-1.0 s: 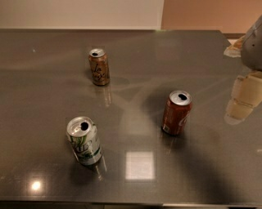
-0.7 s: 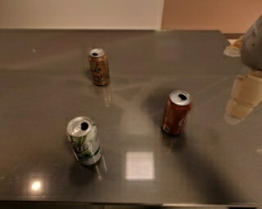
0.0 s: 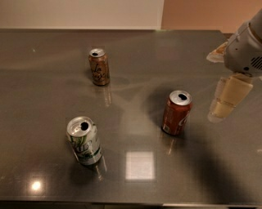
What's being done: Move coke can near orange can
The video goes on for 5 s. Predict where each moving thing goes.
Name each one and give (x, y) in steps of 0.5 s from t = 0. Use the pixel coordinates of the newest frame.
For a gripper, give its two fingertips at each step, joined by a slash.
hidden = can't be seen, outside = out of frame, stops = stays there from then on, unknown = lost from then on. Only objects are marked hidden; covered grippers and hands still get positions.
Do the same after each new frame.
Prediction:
red coke can: (177, 113) (177, 113) (177, 113) (177, 113) (177, 113) (175, 113) (170, 111) (160, 102) (147, 91) (141, 85) (134, 79)
robot gripper: (208, 58)/(212, 119) (194, 64)/(201, 122) (185, 68)/(195, 126) (179, 71)/(191, 129) (177, 75)/(190, 131) (173, 92)/(179, 118) (169, 90)/(175, 115) (158, 81)/(163, 105) (145, 71)/(150, 93) (138, 65)/(143, 86) (132, 60)/(137, 80)

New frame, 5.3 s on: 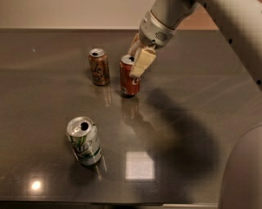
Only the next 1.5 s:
red coke can: (130, 76) (127, 74) (125, 73) (124, 72)
robot gripper: (128, 56)/(133, 76) (125, 56)/(130, 75) (123, 55)/(128, 73) (121, 54)/(126, 72)

